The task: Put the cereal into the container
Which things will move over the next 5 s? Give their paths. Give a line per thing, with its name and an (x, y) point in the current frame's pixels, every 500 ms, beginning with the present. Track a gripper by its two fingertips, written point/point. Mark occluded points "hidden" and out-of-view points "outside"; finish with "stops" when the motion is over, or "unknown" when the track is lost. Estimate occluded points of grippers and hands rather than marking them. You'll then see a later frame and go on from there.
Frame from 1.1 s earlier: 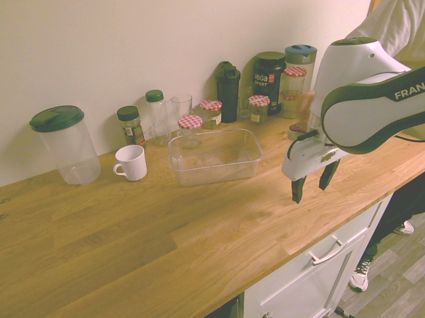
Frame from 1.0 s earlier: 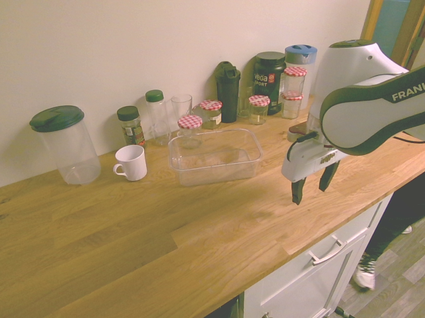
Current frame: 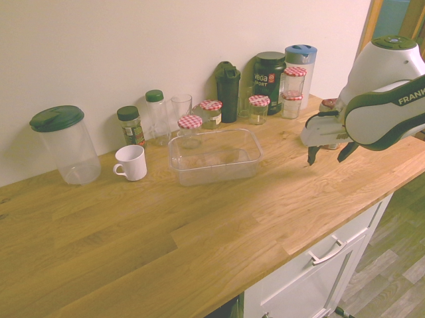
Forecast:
small cereal cup: (333, 136) (333, 136) (333, 136) (333, 136) (332, 135) (329, 127) (325, 113) (280, 114) (225, 129) (222, 137) (219, 145)
robot gripper: (310, 165)/(339, 162) (321, 148)/(349, 148) (322, 141)/(349, 142) (320, 138)/(346, 137) (320, 136)/(344, 135) (318, 127)/(341, 126) (313, 113)/(336, 113) (268, 114)/(292, 112) (214, 130)/(236, 127) (210, 138)/(234, 135) (206, 146)/(232, 143)

